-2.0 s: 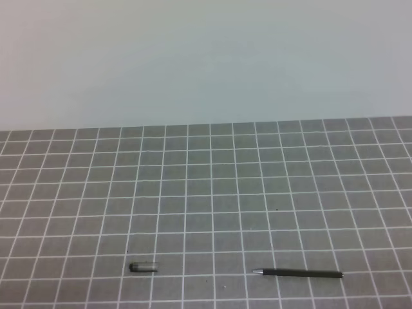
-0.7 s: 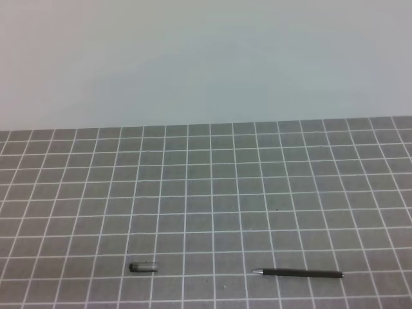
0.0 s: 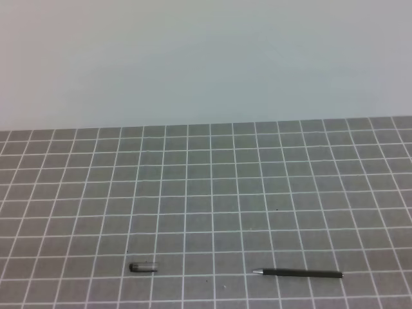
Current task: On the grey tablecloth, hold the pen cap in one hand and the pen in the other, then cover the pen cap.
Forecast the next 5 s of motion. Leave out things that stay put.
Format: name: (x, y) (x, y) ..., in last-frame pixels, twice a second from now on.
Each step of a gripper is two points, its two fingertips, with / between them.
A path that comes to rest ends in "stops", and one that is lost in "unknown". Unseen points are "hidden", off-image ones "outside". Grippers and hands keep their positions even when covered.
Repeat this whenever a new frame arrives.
right gripper: outside outside outside outside outside outside outside (342, 259)/(349, 267) (338, 258)/(344, 269) (331, 261)/(337, 276) (324, 264)/(330, 282)

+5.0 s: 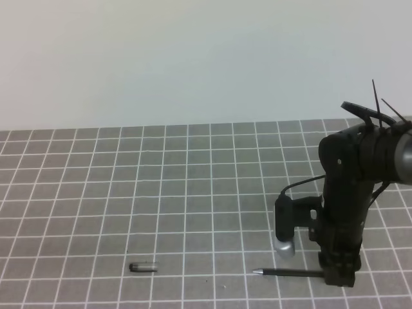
black pen: (299, 273) (303, 271) (294, 248) (273, 227) (260, 228) (260, 227) (260, 227) (256, 227) (255, 227) stops
left gripper: outside outside outside outside (99, 245)/(99, 251) (108, 279)/(104, 290) (115, 272)/(109, 289) (127, 269)/(119, 292) (129, 276)/(122, 301) (131, 268)/(126, 293) (136, 258)/(131, 276)
right gripper: (324, 264)/(330, 282) (333, 268)/(336, 276) (323, 248)/(325, 256) (302, 232)/(302, 240) (290, 237)/(288, 244) (290, 237)/(288, 244) (289, 237)/(288, 244) (285, 238)/(284, 245) (284, 238)/(282, 245) stops

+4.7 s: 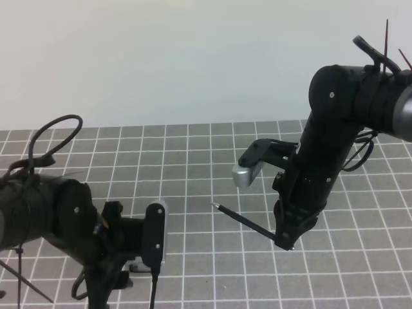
black pen: (253, 226) (253, 226) (253, 226) (253, 226) (254, 221) (268, 212) (260, 284) (237, 303) (211, 305) stops
translucent pen cap: (144, 267) (144, 267) (144, 267) (141, 269) (135, 229) hidden (126, 252) (133, 258) (142, 266) (145, 266) (147, 266)
left gripper: (133, 261)/(128, 285) (138, 257)/(133, 270) (135, 261)/(132, 274) (133, 264)/(131, 273) (125, 226)/(123, 233) (100, 201)/(98, 207) (113, 232)/(110, 242) (124, 246)/(121, 256) (133, 252)/(130, 263) (136, 251)/(133, 263) (139, 252)/(135, 263)
right gripper: (282, 238)/(281, 245) (282, 238)/(281, 245) (282, 238)/(281, 245) (282, 239)/(280, 246) (283, 234)/(281, 241) (296, 230)/(293, 237) (294, 293)/(291, 294) outside outside outside outside

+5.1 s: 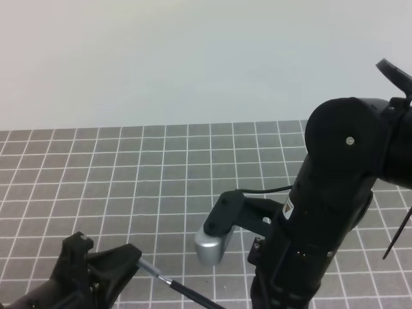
black pen: (208, 304) (202, 303) (205, 304) (205, 305) (203, 306) (202, 308) (209, 308) (208, 306) (207, 297) (199, 285) (203, 272)
translucent pen cap: (147, 267) (149, 273) (155, 282) (156, 283) (155, 283) (154, 283) (169, 292) (163, 286) (159, 280) (151, 269) (155, 258)
left gripper: (139, 252)/(135, 263) (141, 258)/(137, 269) (145, 267)/(142, 279) (147, 269)/(143, 280) (146, 269)/(142, 280) (145, 269)/(142, 280) (160, 277)/(157, 288) (153, 272)/(150, 283) (148, 268)/(146, 279) (140, 258)/(138, 268) (145, 247)/(143, 258)
right gripper: outside outside outside outside outside outside (209, 289)/(207, 298) (230, 279)/(229, 287) (237, 268)/(235, 276) (220, 235)/(218, 246) (223, 252)/(219, 277)

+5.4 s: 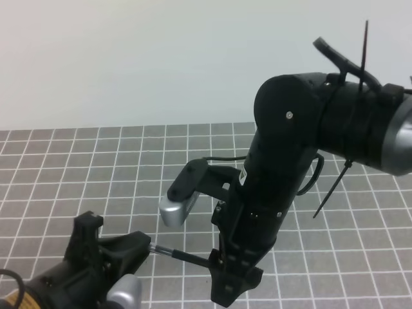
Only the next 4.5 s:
black pen: (206, 263) (204, 243) (222, 212) (257, 195) (266, 218) (257, 237) (248, 248) stops
translucent pen cap: (159, 250) (157, 230) (184, 193) (242, 167) (255, 193) (247, 210) (240, 218) stops
left gripper: (149, 239)/(146, 249) (121, 217)/(125, 232) (37, 175)/(63, 200) outside outside outside outside outside outside outside
right gripper: (225, 265)/(220, 301) (223, 251)/(220, 281) (230, 223)/(225, 241) (258, 227)/(262, 229) (267, 255)/(275, 255) (260, 265)/(279, 265) (250, 245)/(279, 244) (280, 187)/(294, 195) (317, 145)/(325, 175) (346, 135)/(360, 190)

